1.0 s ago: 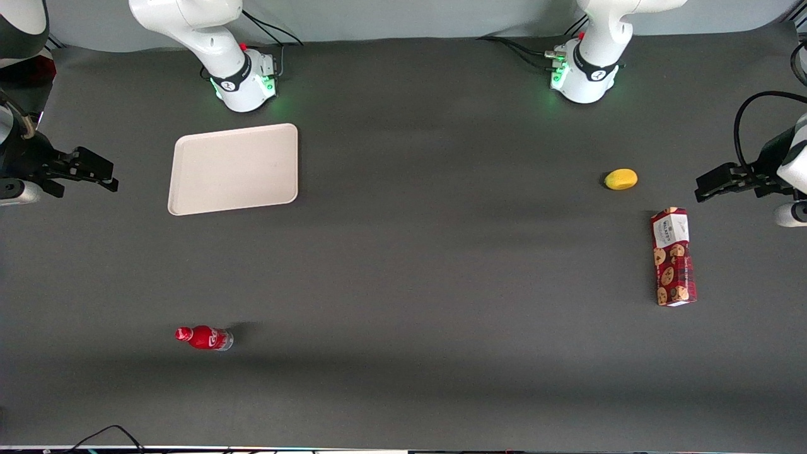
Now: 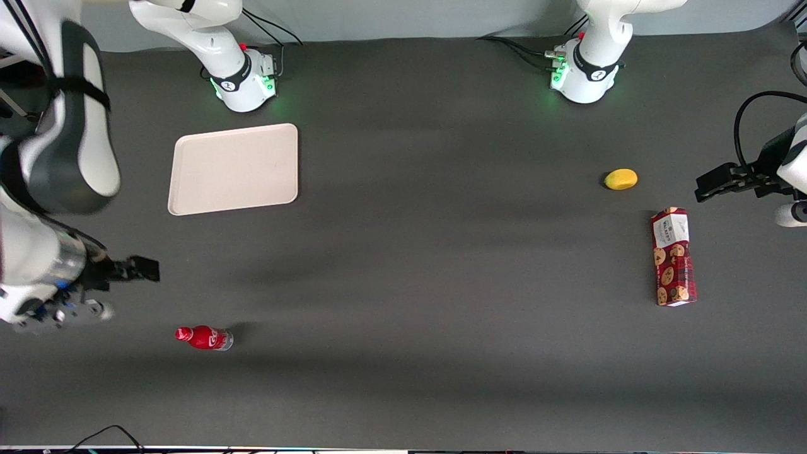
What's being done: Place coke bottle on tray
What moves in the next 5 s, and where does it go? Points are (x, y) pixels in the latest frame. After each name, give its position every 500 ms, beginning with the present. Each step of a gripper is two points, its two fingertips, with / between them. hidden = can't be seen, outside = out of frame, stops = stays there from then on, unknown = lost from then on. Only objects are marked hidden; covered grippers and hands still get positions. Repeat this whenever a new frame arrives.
red coke bottle: (207, 338) (207, 338) (207, 338) (207, 338) (207, 338) (192, 317) (179, 251) (165, 186) (173, 174) stops
gripper: (110, 285)/(156, 277) (157, 330)/(197, 322) (173, 334)/(211, 327) (183, 334)/(208, 328) (186, 336)/(200, 333) (166, 310)/(180, 306) (134, 237)/(149, 233) (140, 171)/(154, 168) (150, 162)/(162, 159) (151, 165)/(162, 162) (145, 167)/(168, 161)

